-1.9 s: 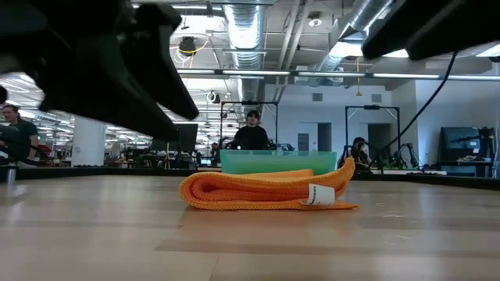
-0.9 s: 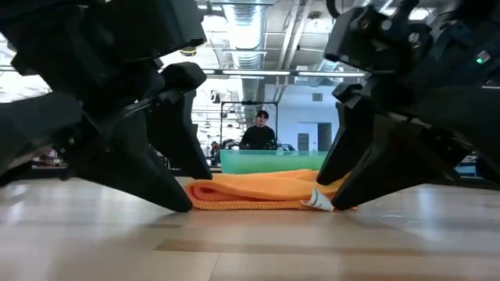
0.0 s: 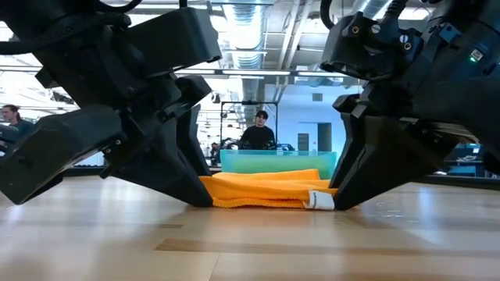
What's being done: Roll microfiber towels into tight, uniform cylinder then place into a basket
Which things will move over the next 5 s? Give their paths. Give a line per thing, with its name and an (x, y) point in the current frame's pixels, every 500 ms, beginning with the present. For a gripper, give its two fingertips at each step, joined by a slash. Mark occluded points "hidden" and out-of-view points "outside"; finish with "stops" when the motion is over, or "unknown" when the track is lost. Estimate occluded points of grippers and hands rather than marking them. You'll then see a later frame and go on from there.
orange microfiber towel: (269, 190) (273, 191) (281, 179) (285, 169) (286, 180) (284, 206) (273, 199) (272, 198) (272, 198) (282, 194) (302, 190)
robot's left gripper: (209, 203)/(204, 212) (206, 204)/(205, 205) (186, 189)/(185, 189) (175, 144)/(174, 144) (172, 155)/(171, 155) (182, 202)/(182, 202) (180, 191)/(180, 191) (184, 189)/(184, 189) (189, 182)/(178, 198) (171, 125)/(160, 141) (161, 117)/(154, 133)
robot's right gripper: (334, 211)/(328, 202) (340, 211)/(339, 210) (358, 183)/(357, 182) (376, 129)/(376, 129) (406, 197)/(405, 197) (446, 257)/(416, 244) (406, 150)/(384, 144) (330, 156)/(328, 149) (327, 192)/(326, 186) (333, 197)/(334, 192) (369, 207)/(377, 204)

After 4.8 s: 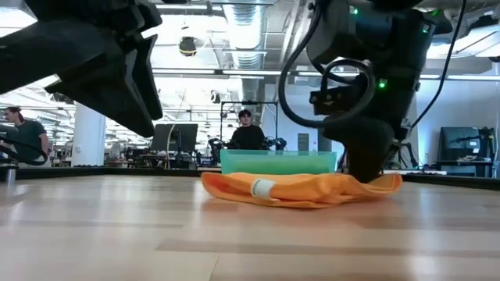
orange microfiber towel: (301, 190) (305, 190) (309, 190) (312, 190) (285, 184) (273, 182) (273, 182) (267, 185) (249, 189) (230, 191) (229, 191)
robot's left gripper: (158, 116)/(150, 132) (197, 128)/(193, 143) (261, 148)/(267, 159) (252, 184)/(248, 199) (239, 155)/(233, 170) (305, 139)/(313, 146) (291, 162)/(297, 171) (266, 199)/(258, 212) (219, 178)/(194, 194) (170, 141)/(152, 152) (146, 168)/(134, 183)
robot's right gripper: (359, 204)/(364, 198) (375, 190)/(381, 187) (362, 99)/(369, 99) (362, 93)/(368, 94) (360, 93)/(367, 94) (360, 92)/(367, 93) (360, 92)/(367, 93) (360, 92)/(366, 93) (359, 92)/(366, 93) (350, 87)/(356, 90) (339, 85)/(346, 89)

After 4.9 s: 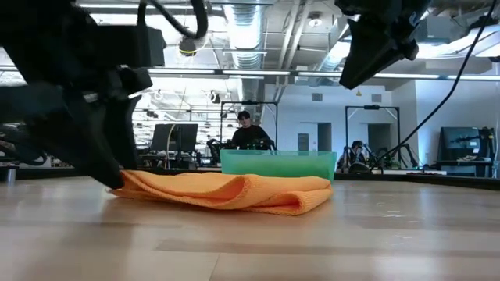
orange microfiber towel: (223, 191) (245, 190) (245, 189) (245, 189) (245, 188) (252, 186) stops
robot's left gripper: (137, 170)/(121, 185) (167, 167)/(165, 181) (169, 132)/(168, 143) (197, 142)/(196, 151) (214, 176)/(209, 190) (232, 154)/(228, 168) (184, 75)/(172, 85) (127, 45)/(98, 48) (129, 59)/(102, 60) (155, 95)/(139, 103) (171, 110)/(157, 116)
robot's right gripper: (341, 85)/(347, 88) (341, 86)/(348, 89) (345, 86)/(351, 89) (343, 85)/(349, 89) (341, 84)/(347, 88) (342, 85)/(347, 88) (346, 78)/(348, 80) (367, 126)/(361, 119) (365, 142)/(355, 131) (382, 127)/(375, 119) (378, 101)/(373, 103)

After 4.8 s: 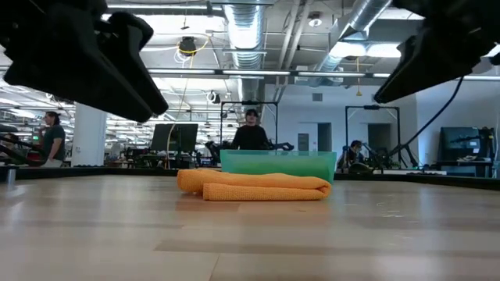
orange microfiber towel: (254, 186) (254, 186) (254, 186) (254, 186) (254, 186) (255, 186) (255, 187) (248, 187) (248, 178) (247, 174) (244, 164)
robot's left gripper: (167, 107)/(152, 113) (173, 109)/(160, 114) (169, 115)/(150, 118) (201, 129)/(188, 145) (214, 162)/(206, 189) (224, 179)/(219, 205) (222, 195)/(219, 214) (221, 209)/(221, 210) (188, 178)/(187, 178) (186, 172)/(185, 171) (156, 164)/(155, 163)
robot's right gripper: (381, 102)/(376, 102) (361, 126)/(358, 125) (341, 101)/(336, 102) (326, 165)/(314, 146) (316, 185)/(307, 165) (313, 203)/(306, 184) (309, 202)/(305, 192) (310, 206)/(310, 205) (347, 182)/(345, 182) (371, 177)/(368, 178) (420, 144)/(418, 145)

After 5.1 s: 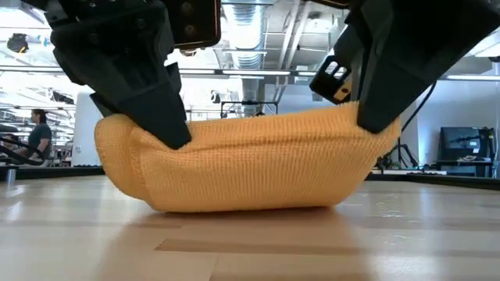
orange microfiber towel: (244, 161) (239, 169) (236, 179) (233, 191) (209, 191) (185, 191) (180, 191) (181, 190) (180, 185) stops
robot's left gripper: (153, 163)/(153, 162) (173, 178)/(173, 177) (182, 194)/(182, 193) (182, 221)/(182, 221) (164, 211)/(164, 211) (155, 206)/(155, 206) (144, 201)/(144, 201) (154, 194)/(154, 197) (153, 174)/(150, 174) (171, 110)/(166, 103) (166, 154)/(162, 150)
robot's right gripper: (418, 134)/(418, 134) (358, 162)/(358, 162) (368, 163)/(366, 163) (334, 180)/(334, 181) (271, 153)/(271, 153) (257, 194)/(257, 194) (260, 197)/(261, 197) stops

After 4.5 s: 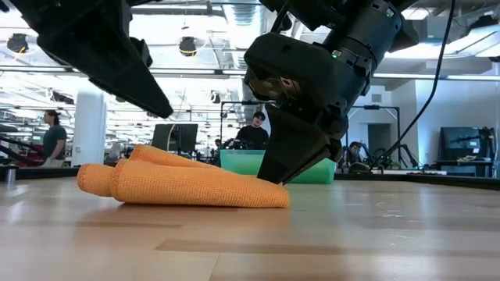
orange microfiber towel: (179, 181) (179, 182) (180, 183) (180, 182) (180, 182) (189, 190) (190, 190) (191, 189) stops
robot's left gripper: (171, 110)/(166, 103) (166, 154)/(162, 150) (146, 174)/(145, 173) (166, 103)/(160, 99) (169, 118)/(159, 115) (169, 193)/(160, 199) (154, 207)/(145, 212) (152, 209)/(143, 214) stops
robot's right gripper: (260, 198)/(261, 198) (261, 198)/(261, 199) (261, 198)/(262, 199) (262, 199)/(263, 199) (262, 199)/(263, 199) (263, 200)/(264, 200) (263, 199)/(267, 200) (262, 190)/(275, 197) (307, 123)/(312, 129) (352, 102)/(349, 101) (320, 112)/(321, 115)

